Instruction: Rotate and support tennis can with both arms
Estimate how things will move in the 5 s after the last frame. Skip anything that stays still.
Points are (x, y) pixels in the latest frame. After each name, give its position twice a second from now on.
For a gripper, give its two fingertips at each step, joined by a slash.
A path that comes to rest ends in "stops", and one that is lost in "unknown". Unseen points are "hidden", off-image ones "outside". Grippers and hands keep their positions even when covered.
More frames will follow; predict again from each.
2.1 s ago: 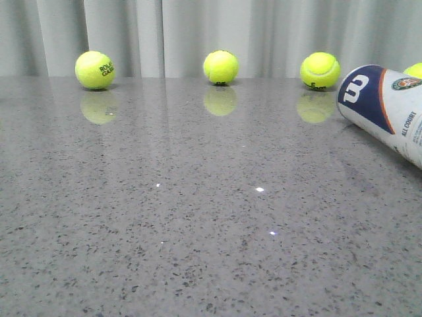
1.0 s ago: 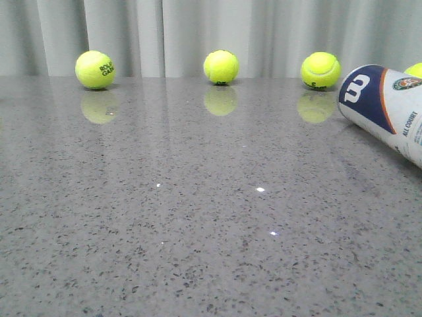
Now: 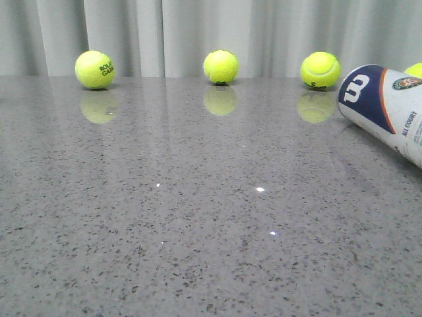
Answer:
white and blue tennis can: (394, 112) (396, 112) (396, 101) (366, 59) (316, 78) (267, 98) (238, 110) stops
robot's right gripper: outside outside (387, 113)/outside (342, 42)/(372, 44) (249, 91)/(248, 70) (221, 117)/(221, 94) (223, 108)/(223, 79) (256, 24)/(256, 24) (266, 4)/(266, 4) (388, 10)/(388, 10) outside

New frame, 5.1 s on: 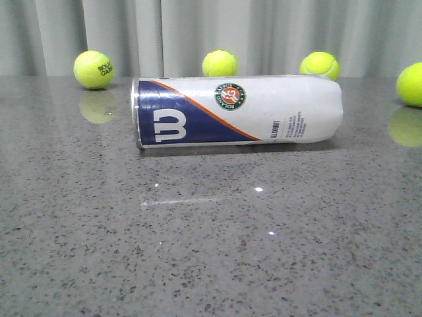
white and blue tennis can: (238, 111) (238, 111) (238, 111) (238, 111) (225, 90) (205, 55) (184, 20) (156, 37) (149, 62) (149, 64) (153, 65)
robot's left gripper: outside outside outside (76, 89)/(113, 59) (203, 112)/(216, 89) (224, 71)/(226, 66) outside outside outside outside outside

